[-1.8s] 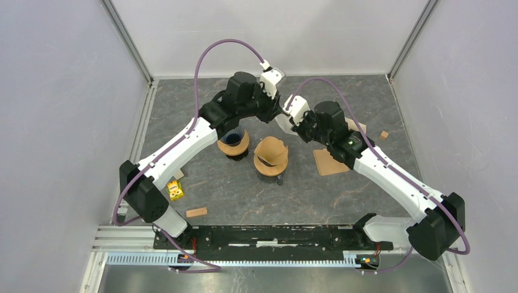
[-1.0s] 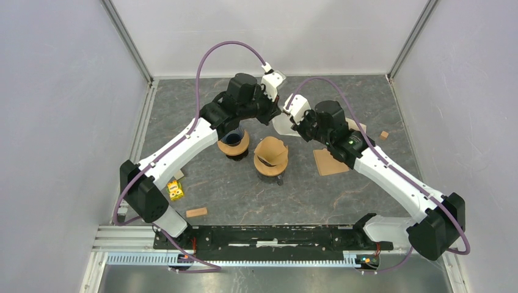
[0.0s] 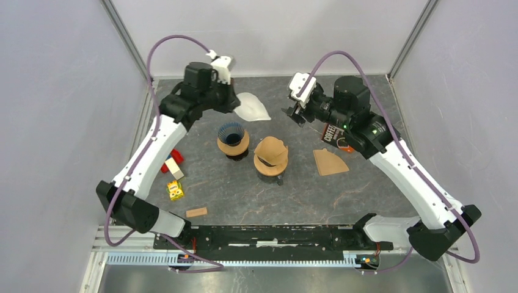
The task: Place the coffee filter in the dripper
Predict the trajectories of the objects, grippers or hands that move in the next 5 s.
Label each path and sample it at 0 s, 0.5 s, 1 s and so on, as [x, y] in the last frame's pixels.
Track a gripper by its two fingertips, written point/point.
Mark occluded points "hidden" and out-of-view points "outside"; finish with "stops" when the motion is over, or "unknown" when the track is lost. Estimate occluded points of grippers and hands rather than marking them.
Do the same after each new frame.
white paper coffee filter: [252, 108] [232, 125] [227, 132] hidden [229, 130] [229, 130] [229, 130] [229, 130] hidden hidden hidden
robot's left gripper: [241, 103]/[241, 103] [221, 124]/[221, 124] [219, 129]/[219, 129] [221, 130]/[221, 130] [219, 130]/[220, 130] [214, 133]/[221, 132] [215, 134]/[222, 134] [215, 133]/[222, 132] [214, 126]/[224, 126] [219, 129]/[229, 130] [219, 130]/[230, 132]
robot's right gripper: [282, 108]/[291, 89] [250, 133]/[253, 113] [229, 145]/[229, 124] [231, 154]/[230, 134] [233, 158]/[231, 139] [234, 159]/[232, 141] stops

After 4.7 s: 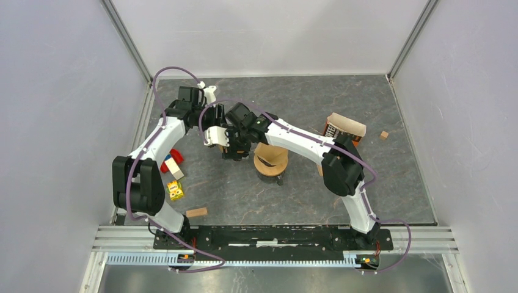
robot's right gripper: [236, 157]/[234, 139] [238, 157]/[236, 139] [238, 157]/[236, 139] [236, 153]/[234, 133] [235, 149]/[233, 129] [239, 155]/[237, 135] stops

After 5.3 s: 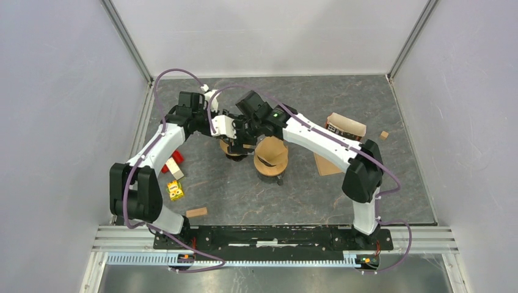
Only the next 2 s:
robot's left gripper: [218, 129]/[232, 133] [216, 125]/[232, 130] [210, 110]/[228, 117] [205, 89]/[225, 95] [199, 82]/[221, 89]
robot's right gripper: [238, 153]/[235, 132] [240, 148]/[238, 125] [276, 116]/[285, 95] [322, 88]/[346, 73] [326, 89]/[351, 74]

